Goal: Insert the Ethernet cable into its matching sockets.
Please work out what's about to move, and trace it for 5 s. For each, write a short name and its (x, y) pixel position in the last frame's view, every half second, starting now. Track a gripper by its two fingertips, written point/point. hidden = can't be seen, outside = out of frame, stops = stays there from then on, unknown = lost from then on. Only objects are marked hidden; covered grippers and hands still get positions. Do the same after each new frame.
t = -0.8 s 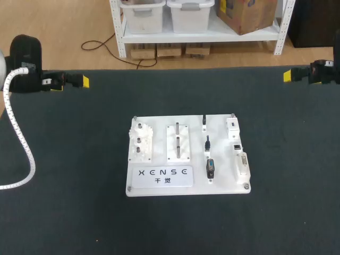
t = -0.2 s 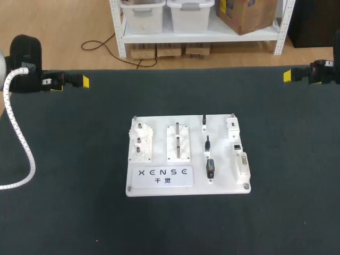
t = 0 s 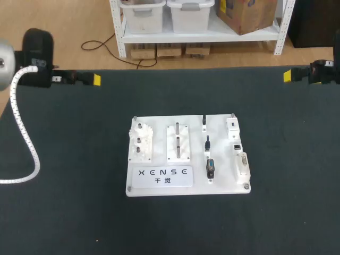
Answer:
robot's left gripper: (72, 81)/(96, 82) (113, 92)/(131, 107) (134, 108)/(138, 135) (145, 115)/(146, 144) (149, 124)/(150, 153) (152, 122)/(152, 150) stops
robot's right gripper: (286, 79)/(309, 81) (286, 79)/(309, 81) (286, 79)/(309, 81) (286, 79)/(309, 81) (286, 79)/(309, 81) (286, 79)/(309, 81) (248, 87)/(272, 87) (208, 117)/(237, 114) (196, 139)/(228, 134) (194, 145)/(227, 140) (201, 145)/(217, 142)

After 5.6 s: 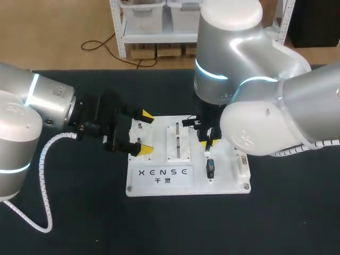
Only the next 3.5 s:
black Ethernet plug: (208, 144) (218, 140) (228, 136) (235, 137) (239, 139) stops
robot's right gripper: (205, 145)/(212, 144) (206, 139)/(210, 139) (223, 136)/(228, 135) (235, 138)/(239, 138) (237, 140)/(242, 139) stops

